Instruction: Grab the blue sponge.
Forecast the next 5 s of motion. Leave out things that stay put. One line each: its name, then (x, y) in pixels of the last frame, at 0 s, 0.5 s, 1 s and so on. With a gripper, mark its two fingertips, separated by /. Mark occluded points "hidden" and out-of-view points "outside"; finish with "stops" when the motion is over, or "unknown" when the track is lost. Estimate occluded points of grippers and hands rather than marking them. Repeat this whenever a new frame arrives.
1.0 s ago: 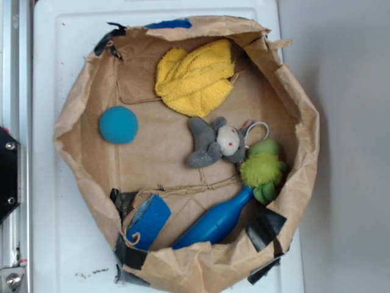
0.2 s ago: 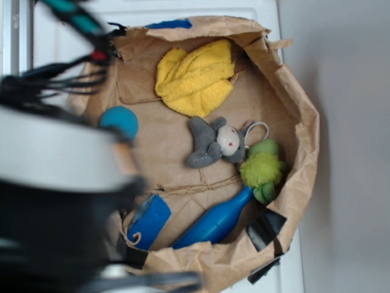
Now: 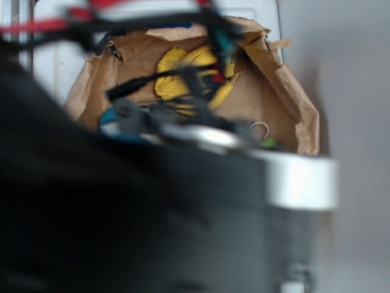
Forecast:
black robot gripper: (165, 143)/(158, 229) (241, 128)/(236, 214) (256, 123)/(251, 209) (196, 124)/(191, 206) (162, 124)/(158, 203) (167, 122)/(163, 200) (172, 121)/(169, 198) (174, 119)/(172, 195) (165, 121)/(165, 195) (149, 127)/(149, 200) (140, 155)/(140, 223)

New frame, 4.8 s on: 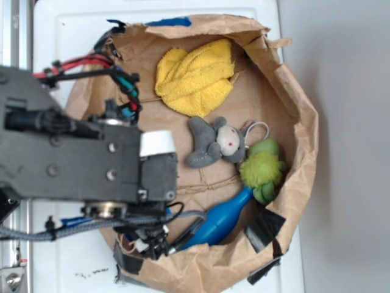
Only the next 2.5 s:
black robot gripper: (133, 150)/(134, 220) (152, 162)/(149, 229) (166, 177)/(156, 238) (147, 190)/(132, 246) (149, 193)/(135, 245) (156, 194)/(146, 242)

